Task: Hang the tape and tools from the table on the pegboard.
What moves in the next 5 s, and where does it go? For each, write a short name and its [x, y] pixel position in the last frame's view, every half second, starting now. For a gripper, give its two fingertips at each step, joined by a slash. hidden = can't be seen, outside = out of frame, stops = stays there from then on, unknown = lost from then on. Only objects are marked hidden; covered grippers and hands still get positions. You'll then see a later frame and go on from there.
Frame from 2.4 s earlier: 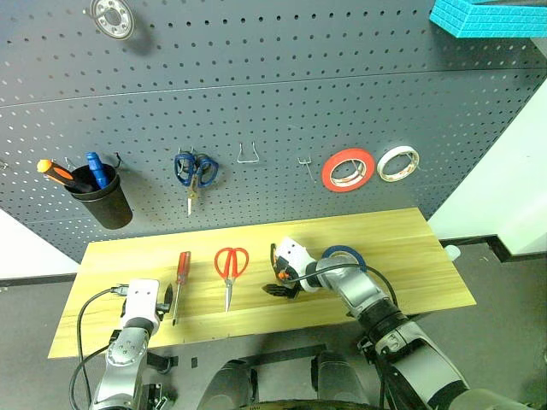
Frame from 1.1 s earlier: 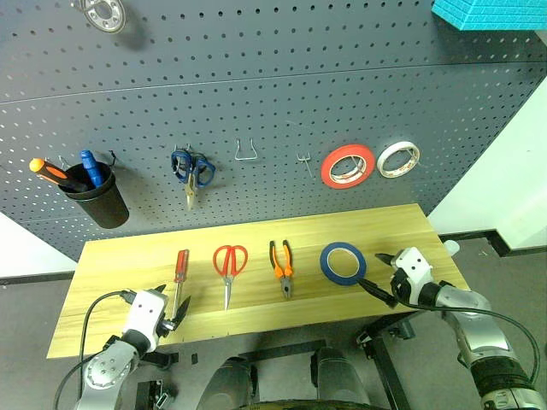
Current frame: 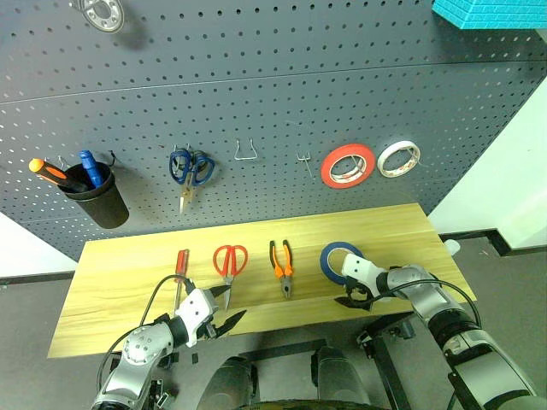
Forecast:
blue tape roll: [343, 264] [343, 263] [345, 261] [337, 231] [316, 192] [312, 188] [311, 185] [301, 182] [298, 183] [295, 182] [294, 182]
red-handled screwdriver: [179, 283] [179, 283] [179, 283] [179, 283] [179, 283] [179, 283] [179, 283] [175, 285] [173, 286] [170, 288] [169, 289]
left gripper: [231, 286]/[247, 310] [236, 285]/[251, 311] [233, 282]/[249, 308] [227, 256]/[246, 279] [225, 222]/[248, 243] [231, 224]/[252, 243] [226, 230]/[247, 249] [202, 249]/[221, 269] [185, 256]/[205, 274] [182, 263]/[202, 282] [182, 264]/[202, 283]
right gripper: [334, 299]/[346, 275] [335, 293]/[345, 273] [340, 285]/[346, 273] [338, 254]/[339, 246] [317, 218]/[315, 208] [315, 212]/[312, 202] [311, 225]/[309, 202] [284, 270]/[292, 242] [267, 274]/[274, 249] [261, 274]/[272, 254] [263, 276]/[274, 258]

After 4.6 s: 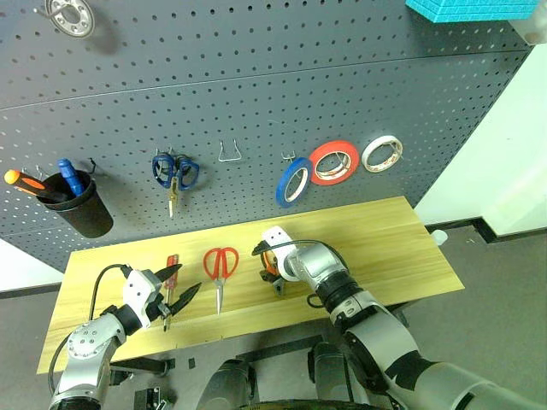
orange and black pliers: [273, 267] [274, 267] [274, 266] [275, 266] [273, 264] [272, 263] [270, 261] [267, 255] [254, 240] [229, 196] [201, 90]
left gripper: [182, 264]/[202, 283] [182, 264]/[202, 283] [183, 265]/[202, 283] [183, 265]/[203, 284] [183, 264]/[203, 283] [182, 264]/[203, 282] [182, 264]/[203, 282] [174, 263]/[195, 280] [156, 256]/[180, 271] [146, 236]/[173, 250] [146, 192]/[176, 207]
right gripper: [261, 274]/[272, 255] [263, 276]/[274, 258] [266, 278]/[277, 262] [270, 281]/[281, 267] [268, 279]/[279, 267] [266, 278]/[277, 266] [267, 274]/[276, 264] [268, 265]/[276, 257] [258, 252]/[266, 240] [232, 215]/[246, 194] [199, 119]/[223, 101]

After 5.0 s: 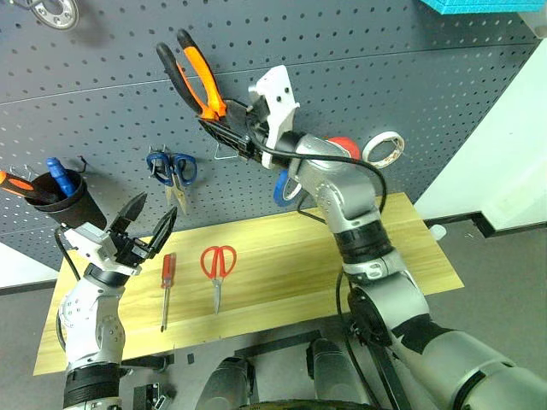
blue tape roll: [291, 181] [285, 180] [280, 179] [281, 179] [283, 175] [288, 174] [288, 174] [289, 174] [295, 174] [302, 173] [303, 173]
orange and black pliers: [201, 90] [197, 86] [198, 102] [198, 97] [200, 94] [203, 96] [208, 122] [214, 134] [222, 135] [232, 134] [234, 134]
red-handled screwdriver: [167, 288] [162, 290] [159, 291] [159, 291] [159, 288] [162, 284] [162, 284] [162, 284] [166, 282] [173, 278] [173, 277]
left gripper: [146, 192]/[176, 207] [142, 196]/[173, 208] [139, 197]/[170, 210] [128, 208]/[160, 221] [123, 213]/[155, 225] [121, 214]/[153, 227] [121, 212]/[154, 224] [119, 216]/[151, 229] [126, 237]/[157, 246] [160, 259]/[191, 263] [190, 268]/[223, 268]
right gripper: [199, 119]/[223, 101] [191, 114]/[218, 102] [193, 127]/[219, 115] [192, 123]/[219, 111] [194, 120]/[220, 108] [196, 120]/[221, 110] [200, 140]/[226, 124] [203, 147]/[234, 117] [235, 175]/[259, 132] [274, 226]/[287, 181] [293, 260]/[300, 219]

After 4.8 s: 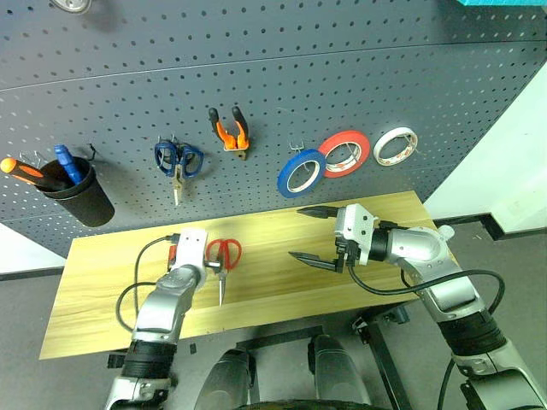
red-handled scissors: [223, 266] [225, 266] [225, 266] [221, 266] [208, 262] [162, 222] [138, 183] [155, 174] [169, 177] stops
left gripper: [184, 264]/[219, 265] [198, 274]/[229, 274] [207, 278]/[231, 278] [213, 277]/[225, 277] [202, 272]/[209, 272] [158, 233]/[169, 235] [136, 196]/[149, 200] [150, 187]/[162, 191] [147, 183]/[176, 190] [130, 248]/[167, 249] [143, 266]/[173, 266]
right gripper: [288, 252]/[297, 211] [300, 272]/[305, 231] [315, 278]/[320, 241] [321, 277]/[327, 242] [317, 274]/[324, 238] [313, 272]/[319, 236] [305, 264]/[310, 223] [291, 239]/[298, 190] [287, 233]/[295, 181] [293, 245]/[299, 197] [295, 258]/[299, 214]

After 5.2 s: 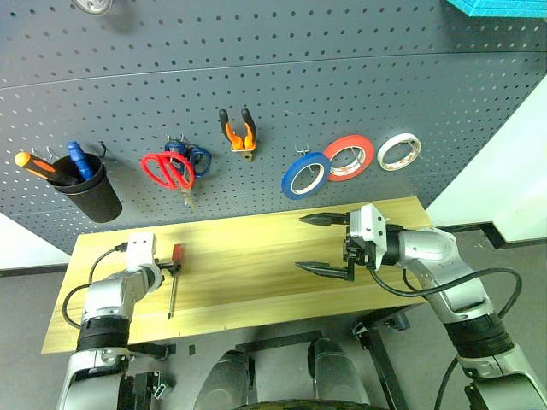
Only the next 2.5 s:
red-handled screwdriver: [175, 277] [162, 269] [150, 260] [111, 225] [52, 164] [25, 122]
left gripper: [151, 266]/[178, 266] [146, 260]/[166, 261] [140, 254]/[153, 255] [108, 221]/[118, 223] [47, 156]/[58, 157] [21, 125]/[34, 124]
right gripper: [295, 263]/[299, 220] [295, 256]/[299, 211] [295, 248]/[300, 203] [288, 235]/[294, 187] [284, 232]/[290, 182] [282, 231]/[287, 179]

